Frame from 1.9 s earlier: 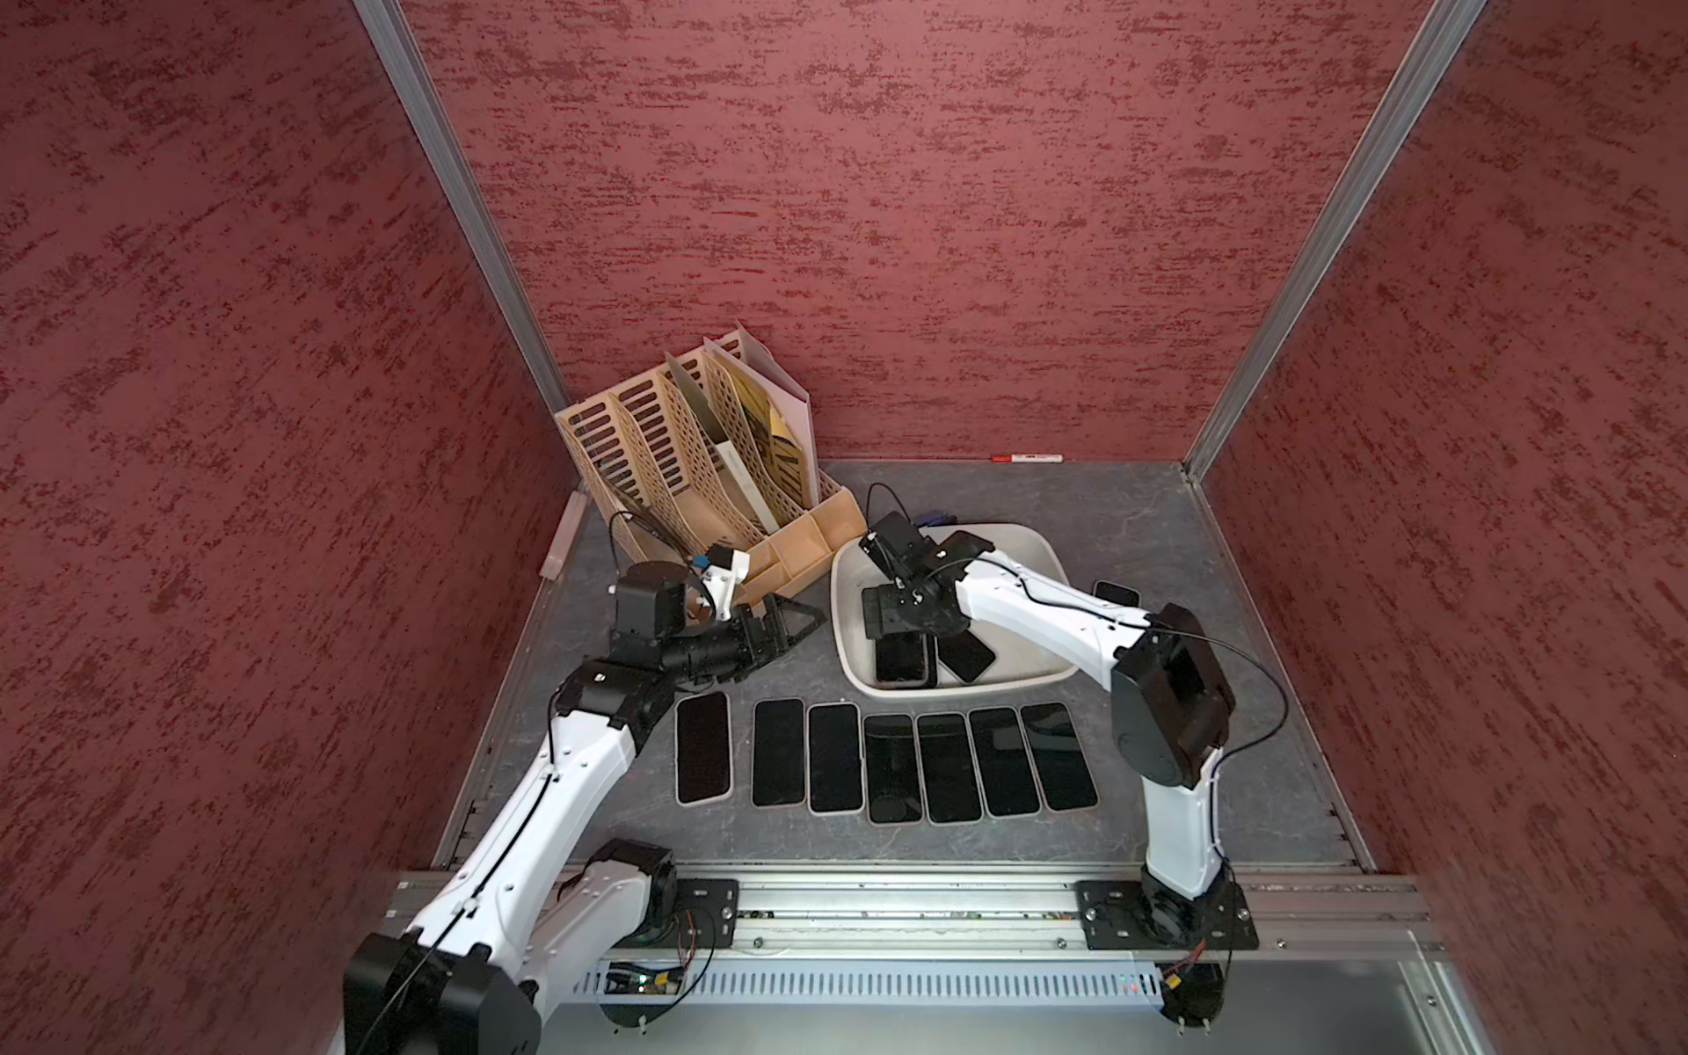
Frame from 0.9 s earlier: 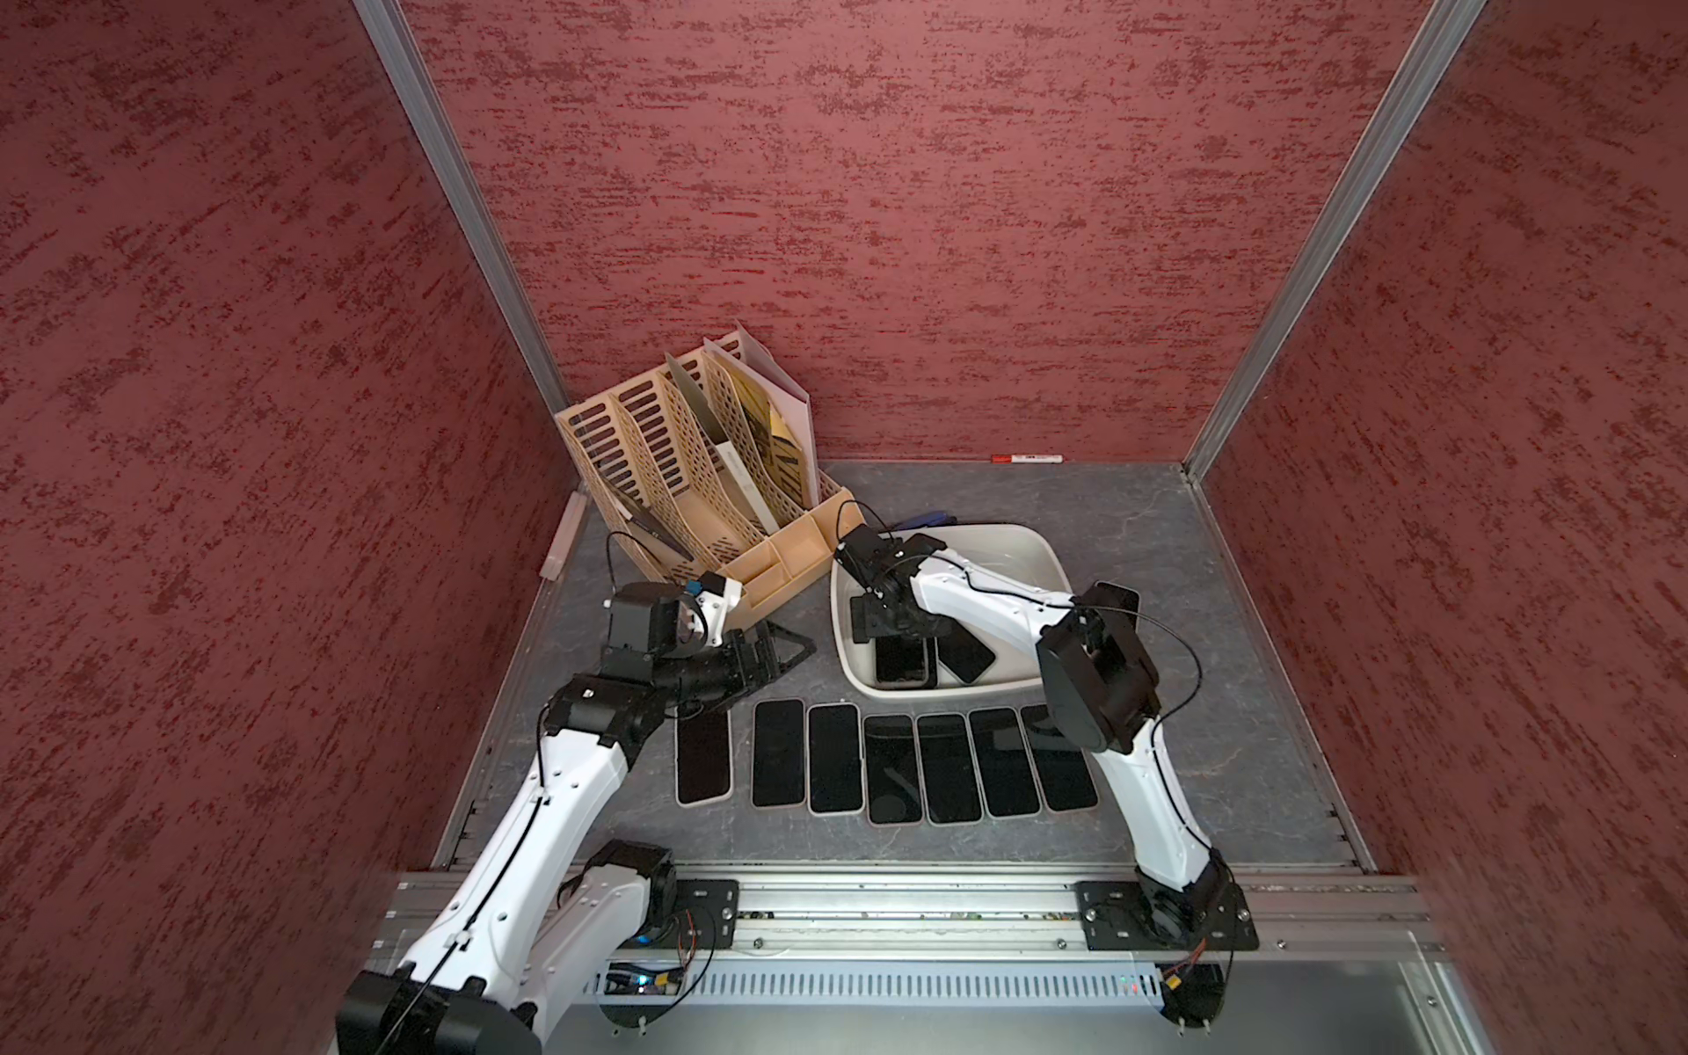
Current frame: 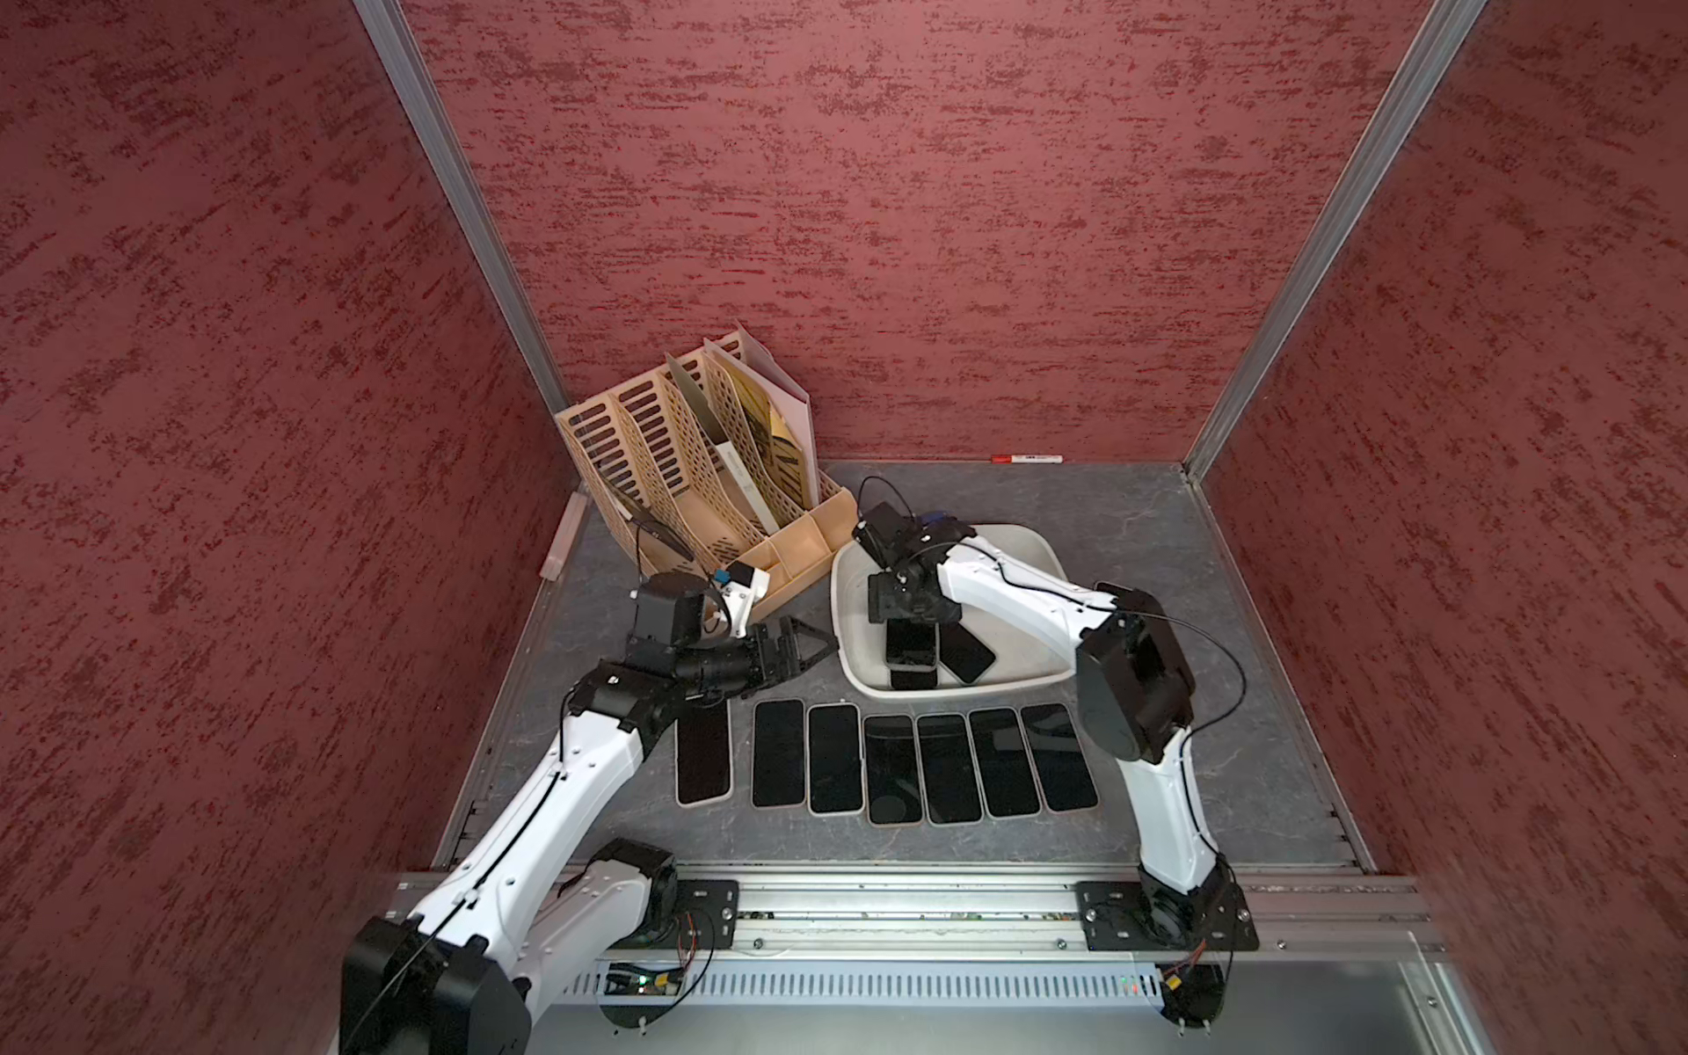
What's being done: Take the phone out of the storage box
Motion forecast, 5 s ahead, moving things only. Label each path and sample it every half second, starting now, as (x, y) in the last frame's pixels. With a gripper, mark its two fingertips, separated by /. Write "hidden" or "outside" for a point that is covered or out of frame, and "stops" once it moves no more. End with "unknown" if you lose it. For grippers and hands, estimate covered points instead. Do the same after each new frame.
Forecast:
black smartphone: (910, 628) (943, 611) (978, 615) (1082, 623) (1161, 639) (1180, 646) (1178, 646) (1171, 645) stops
robot's left gripper: (798, 662)/(836, 644) (885, 648)/(923, 641) (912, 636)/(947, 630) (881, 633)/(916, 631) (832, 624)/(864, 624) (811, 633)/(849, 630) (789, 638)/(831, 629) (788, 632)/(829, 618) (786, 631)/(827, 616) stops
robot's right gripper: (888, 606)/(941, 606) (928, 562)/(983, 574) (933, 581)/(988, 597) (1076, 580)/(1132, 609) (1147, 605)/(1204, 637) (1163, 616)/(1219, 643) (1160, 625)/(1215, 646) (1150, 634)/(1206, 645) (1137, 630)/(1191, 641) (1141, 612)/(1204, 627) (1047, 553)/(1112, 563)

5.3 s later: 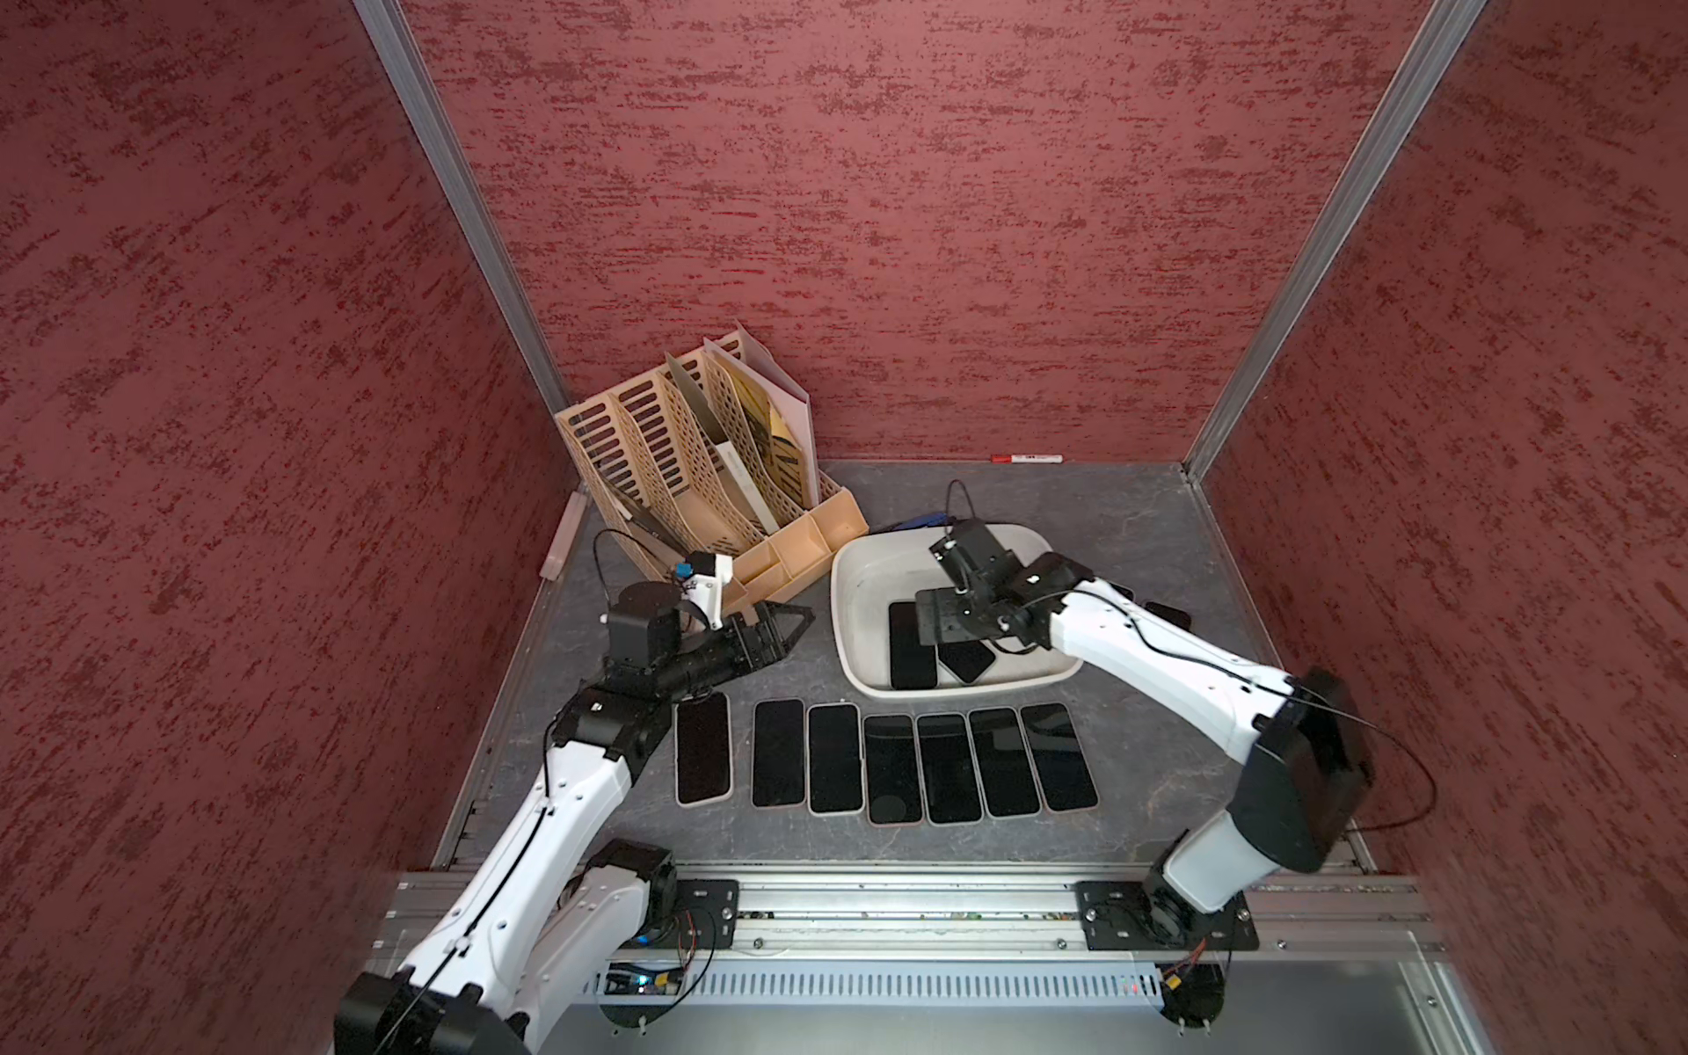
black smartphone: (913, 644) (913, 644) (913, 644) (913, 644) (914, 641) (963, 633) (1123, 642) (1158, 669) (1144, 691) (1118, 706) (1110, 712)
robot's left gripper: (773, 632)/(812, 614) (754, 645)/(796, 636) (751, 647)/(795, 639) (751, 653)/(796, 644) (751, 653)/(796, 644) (823, 661)/(866, 664) (921, 665)/(963, 690) (923, 658)/(963, 689) (910, 647)/(952, 679) (904, 649)/(947, 681) (891, 650)/(936, 681)
robot's right gripper: (925, 618)/(991, 613) (881, 644)/(943, 637) (881, 636)/(942, 632) (885, 635)/(944, 631) (894, 635)/(938, 632) (918, 581)/(966, 585) (1108, 587)/(1162, 605) (1136, 656)/(1190, 671) (1119, 677)/(1171, 677) (1082, 707)/(1127, 691) (1074, 709)/(1131, 687)

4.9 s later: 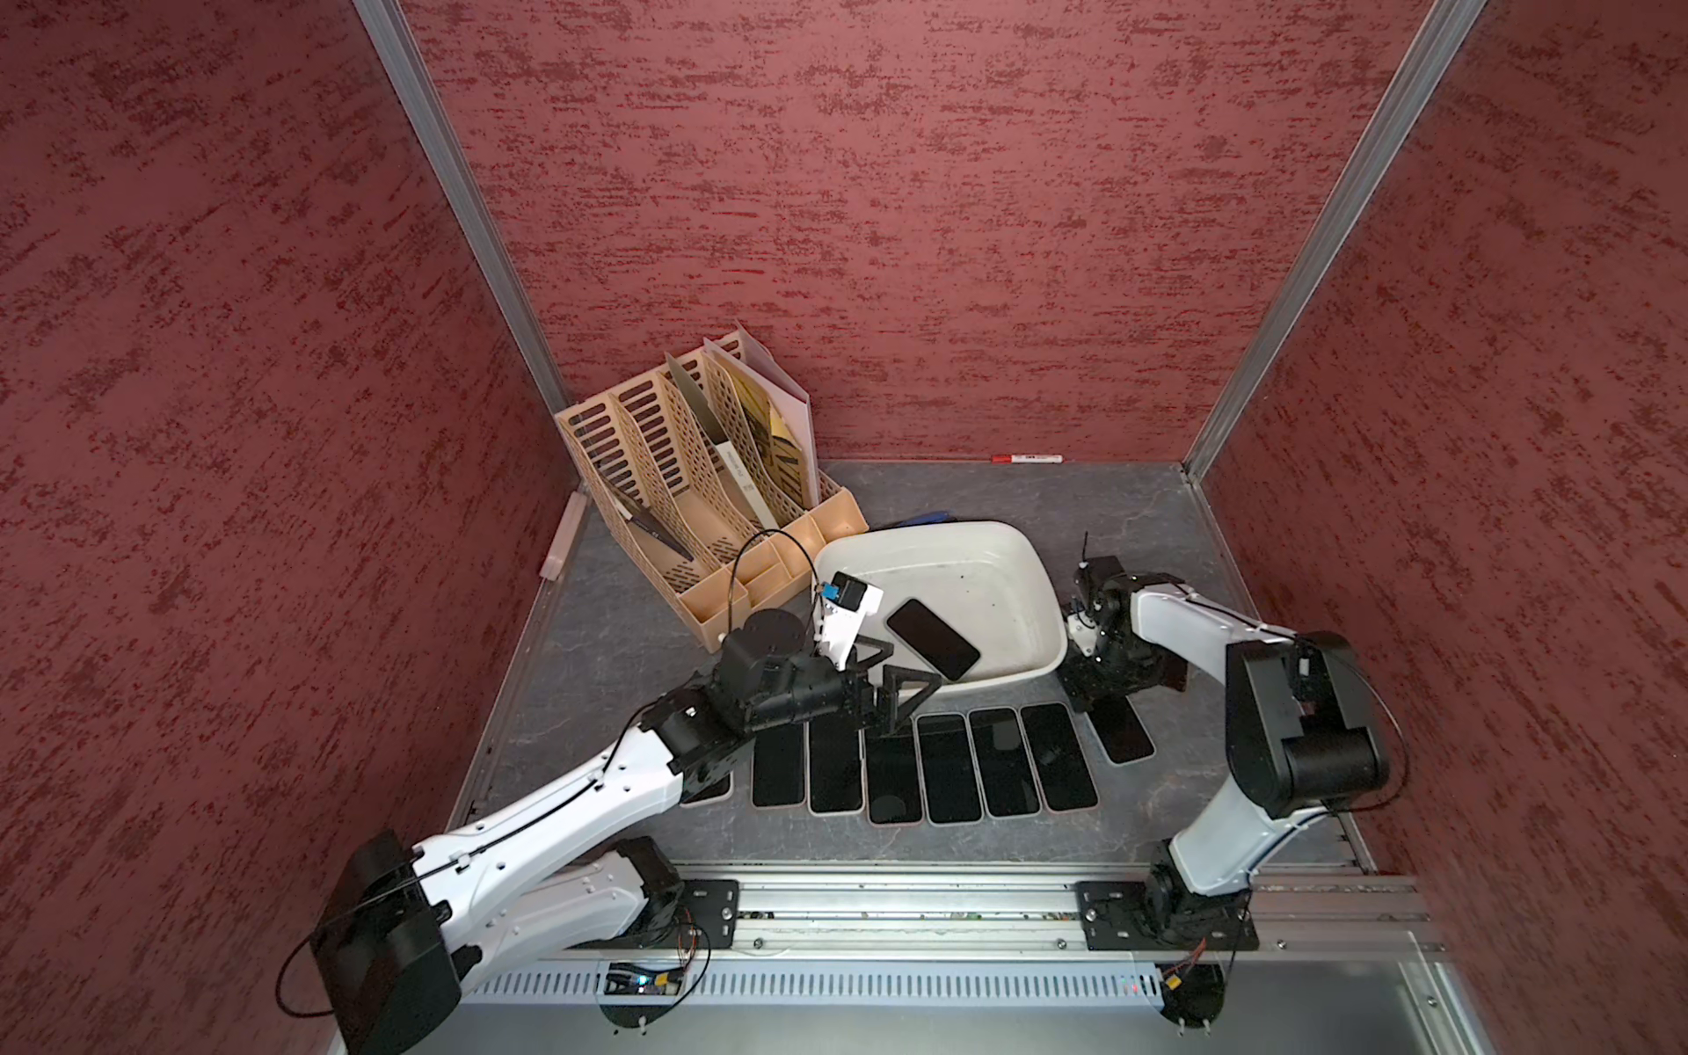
black smartphone: (931, 638) (931, 638) (931, 638) (931, 638) (931, 638) (931, 638) (931, 638) (936, 630) (988, 582) (1141, 639) (1207, 686)
robot's left gripper: (895, 649)/(939, 682) (877, 640)/(925, 666) (839, 617)/(886, 631) (808, 629)/(853, 645) (788, 640)/(835, 658) (791, 644)/(839, 659) (786, 642)/(835, 656) (780, 648)/(828, 661) (810, 651)/(855, 650) stops
robot's right gripper: (1076, 709)/(1128, 689) (1102, 678)/(1167, 661) (1041, 594)/(1106, 584) (917, 656)/(965, 624) (903, 649)/(947, 616) (910, 654)/(953, 620) (907, 654)/(949, 621) (912, 648)/(948, 621) (964, 562)/(1009, 545) (1145, 639)/(1204, 644) (1178, 675)/(1235, 694)

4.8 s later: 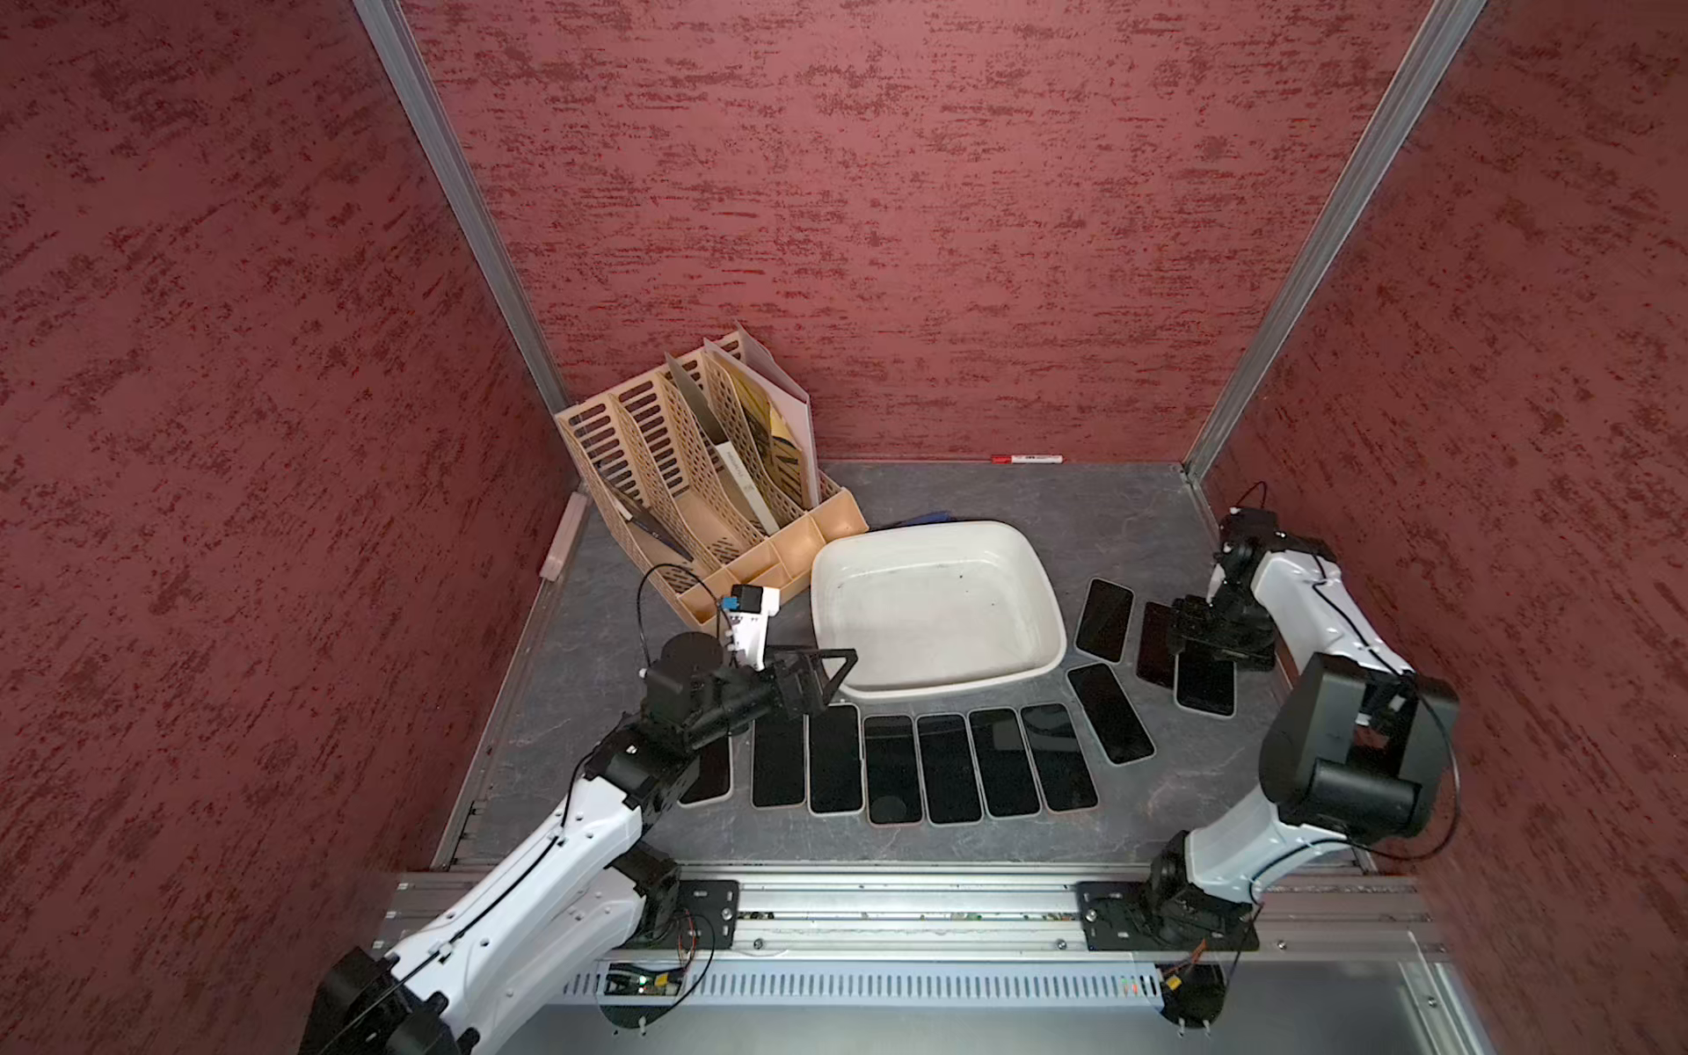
black smartphone: (1205, 667) (1211, 715) stops
robot's left gripper: (813, 650)/(854, 655) (809, 655)/(853, 658) (814, 641)/(859, 643) (809, 641)/(855, 642) (770, 634)/(825, 629) (674, 631)/(740, 616) (624, 639)/(690, 621) (647, 605)/(707, 596) (659, 579)/(720, 577) stops
robot's right gripper: (1177, 650)/(1236, 665) (1183, 698)/(1239, 720) (1192, 703)/(1246, 731) (1188, 680)/(1252, 719) (1159, 587)/(1220, 618) (1111, 608)/(1167, 621) (1094, 584)/(1146, 594) (1099, 577)/(1153, 587) (1084, 583)/(1140, 588) (1072, 591)/(1130, 592) (1069, 586)/(1128, 586)

